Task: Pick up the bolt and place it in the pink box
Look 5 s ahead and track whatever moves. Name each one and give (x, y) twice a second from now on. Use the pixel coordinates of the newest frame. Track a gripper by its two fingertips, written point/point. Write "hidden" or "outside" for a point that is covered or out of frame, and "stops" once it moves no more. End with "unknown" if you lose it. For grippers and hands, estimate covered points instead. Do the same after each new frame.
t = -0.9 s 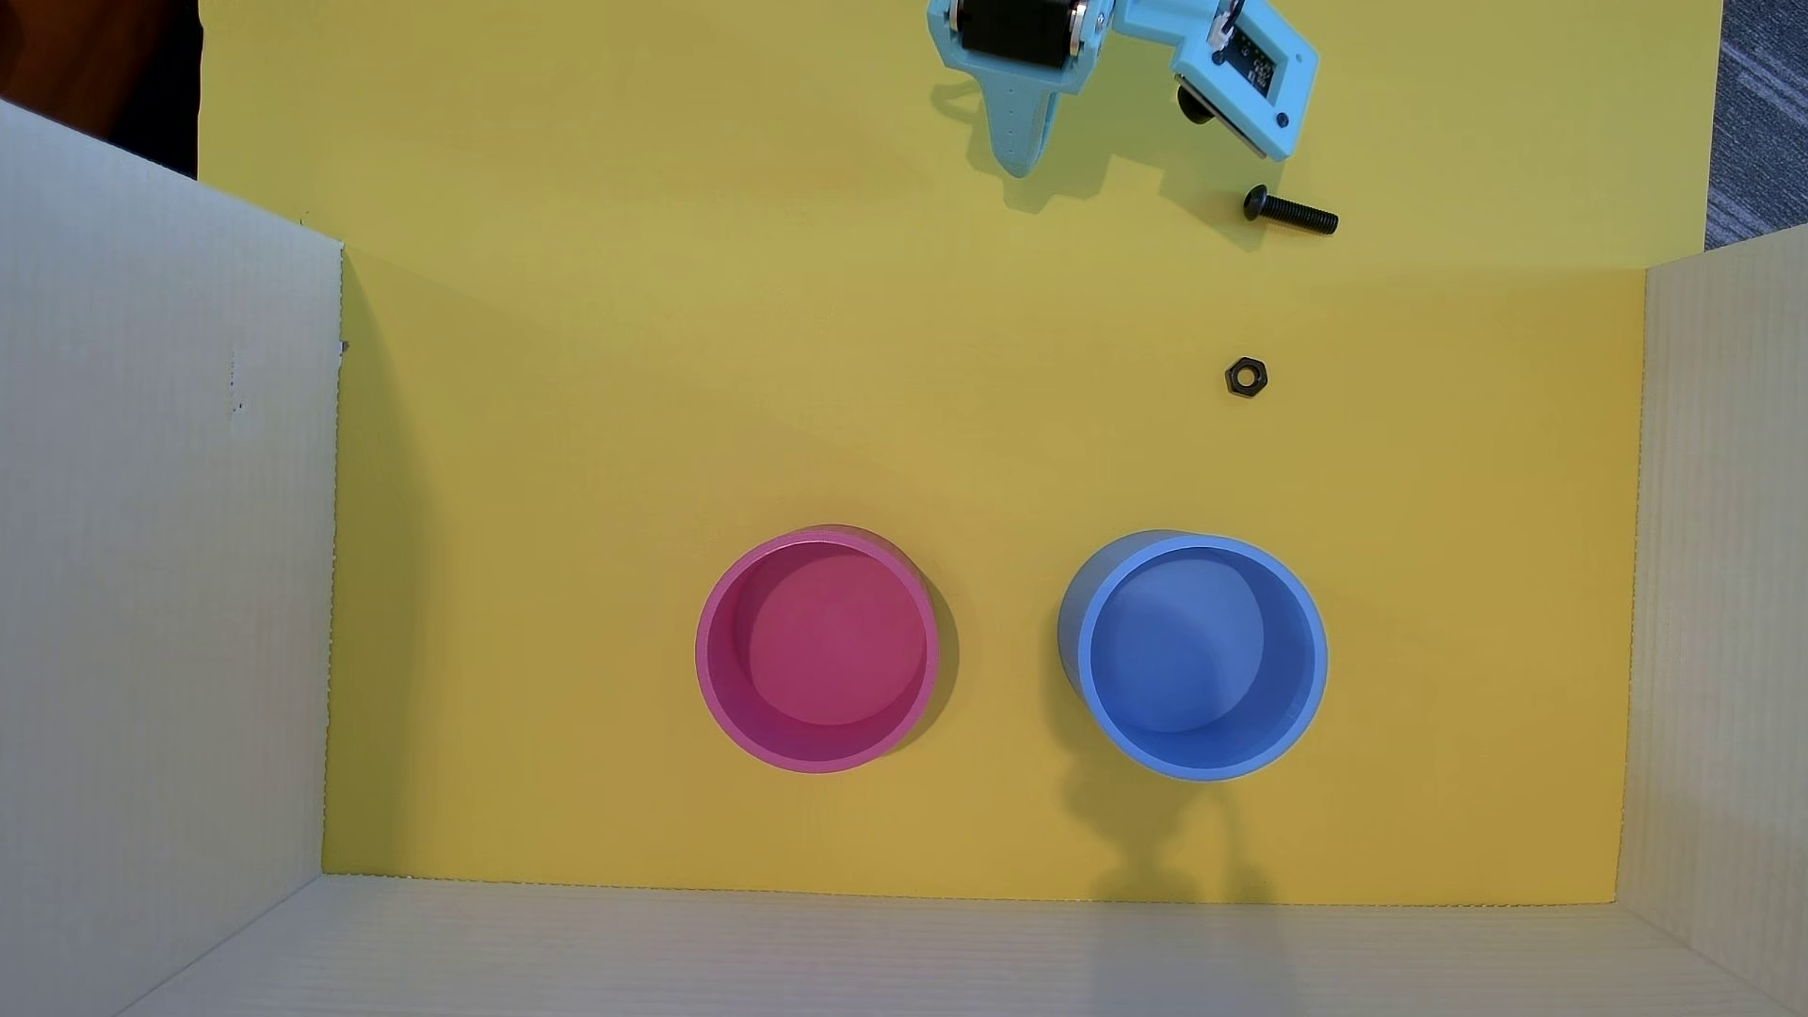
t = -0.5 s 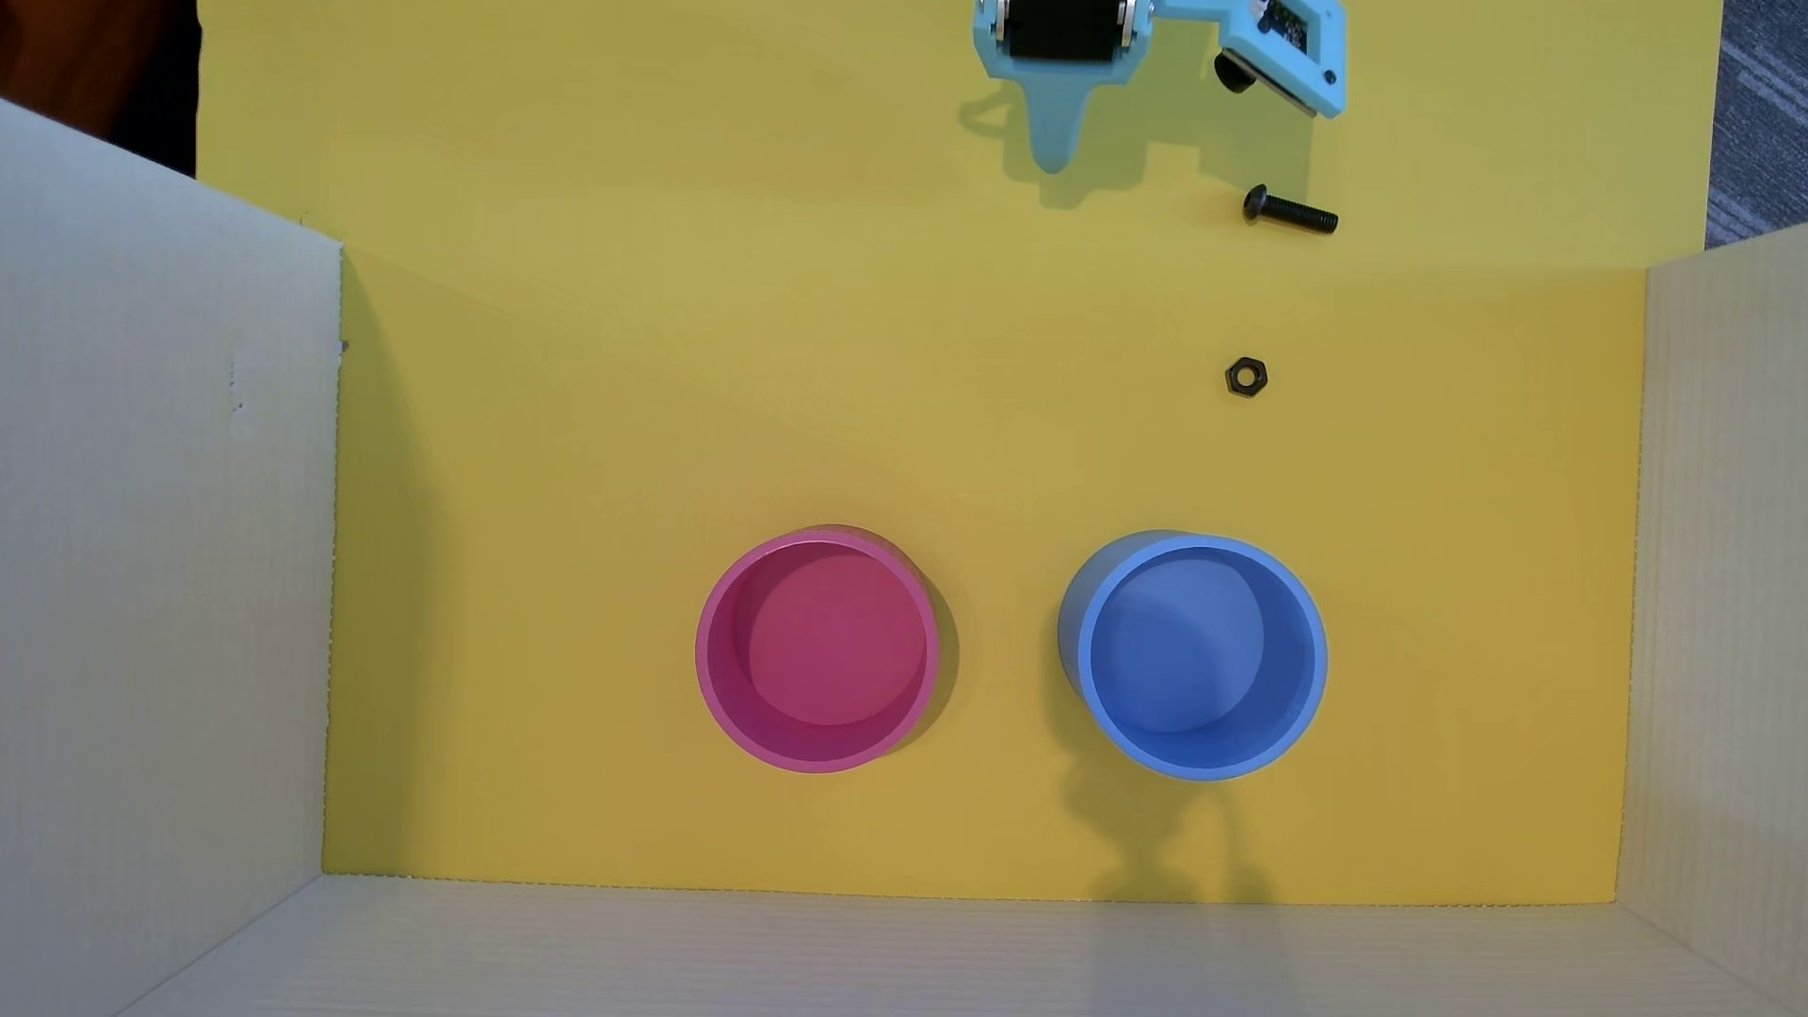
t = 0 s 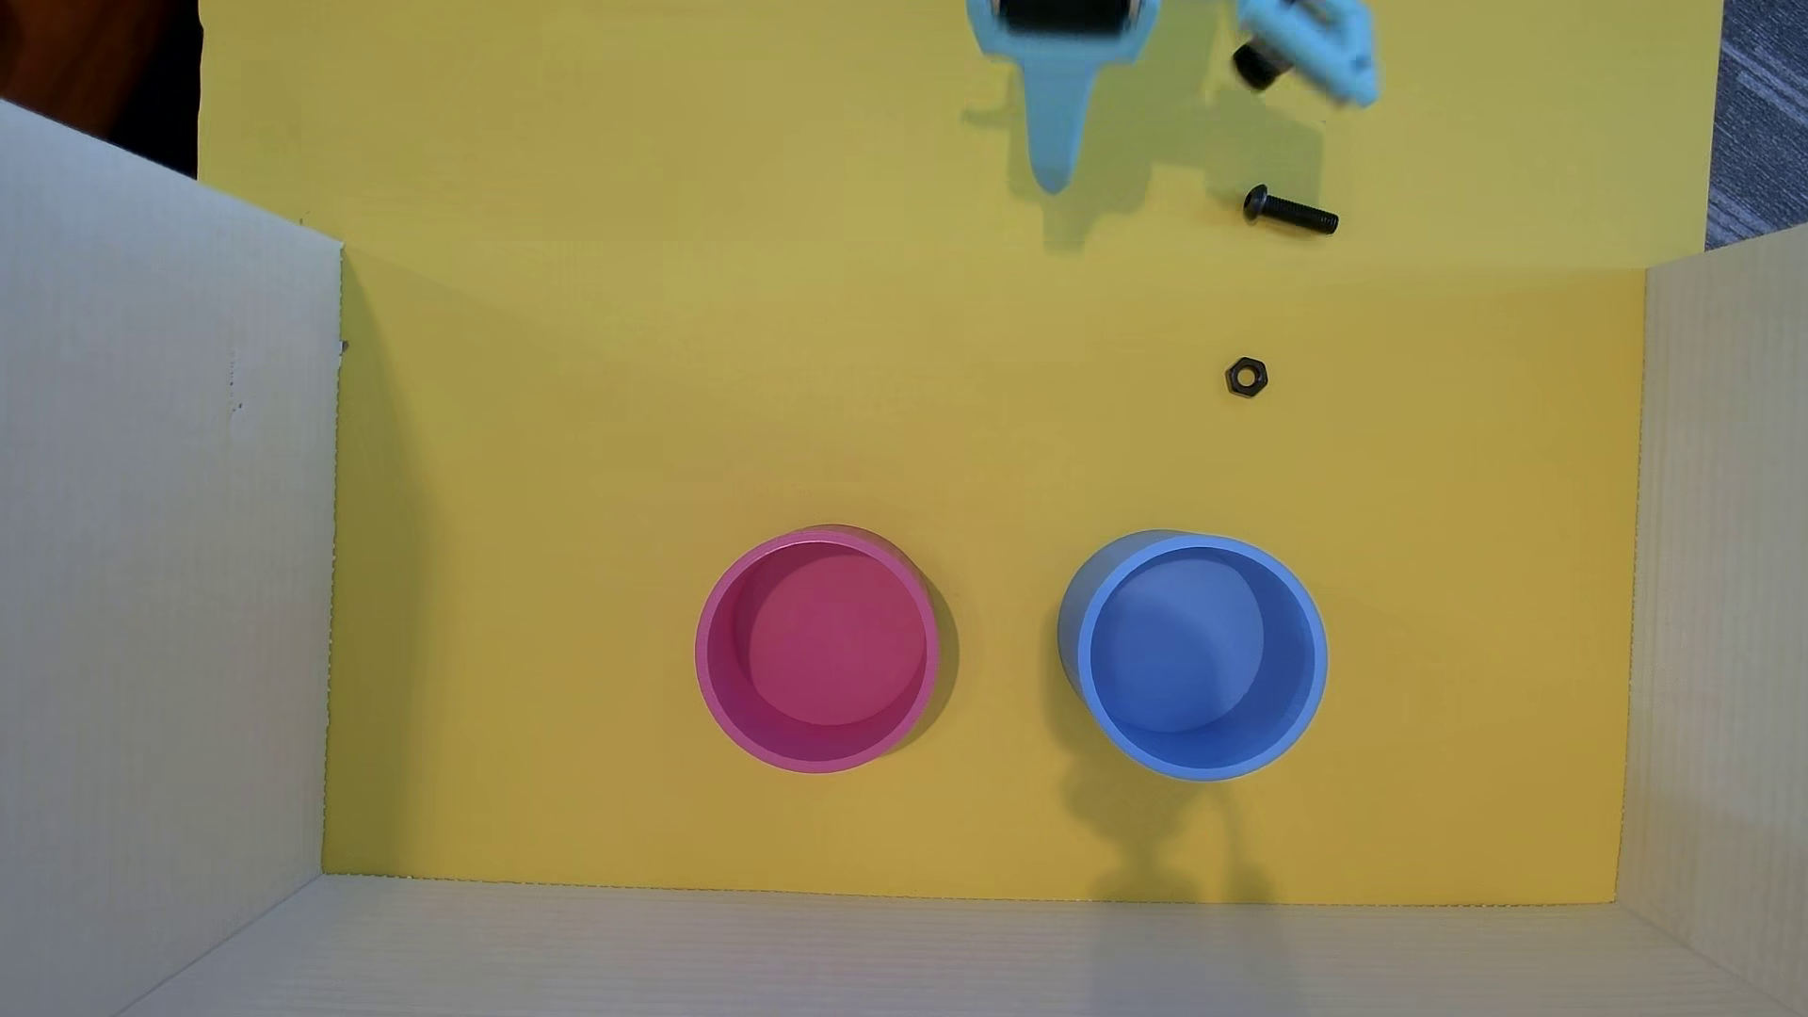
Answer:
black bolt: (1291, 209) (1291, 209) (1291, 209) (1291, 209) (1291, 209) (1291, 209) hidden (1291, 209) (1291, 209) (1277, 237) (1267, 241)
gripper: (1046, 180)/(1046, 181) (1227, 17)/(1229, 18) (1245, 34)/(1247, 36) (1230, 148)/(1231, 151) (1274, 171)/(1283, 189) (1249, 164)/(1270, 219) (1239, 178)/(1258, 232) (1264, 154)/(1286, 208) (1265, 176)/(1285, 228) (1277, 201)/(1280, 209) (1285, 208)/(1287, 214)

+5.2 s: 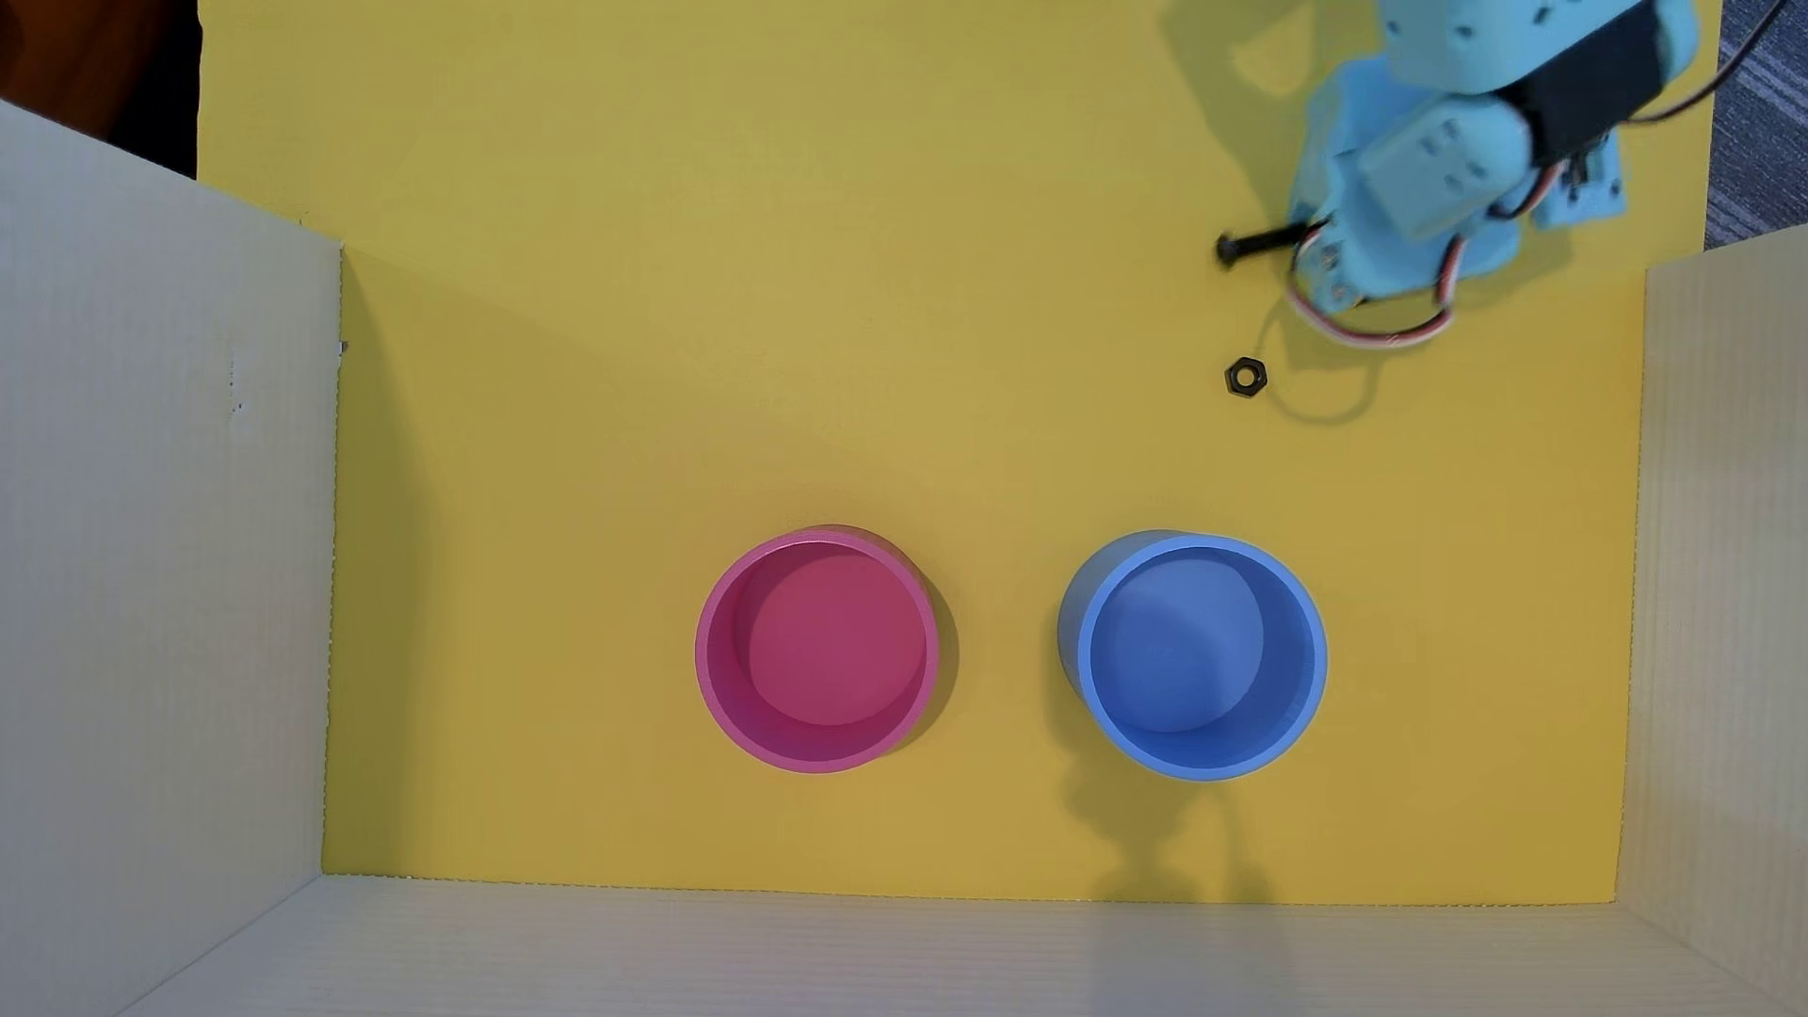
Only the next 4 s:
black bolt: (1263, 243) (1083, 432) hidden hidden hidden (780, 590) stops
gripper: (1281, 221)/(1283, 228) (1128, 416)/(1127, 424) (952, 535)/(950, 543) (907, 623)/(904, 631) (902, 638)/(885, 686) (926, 509)/(926, 511) (950, 360)/(950, 362) (1053, 257)/(1053, 258) (1041, 157)/(1041, 158)

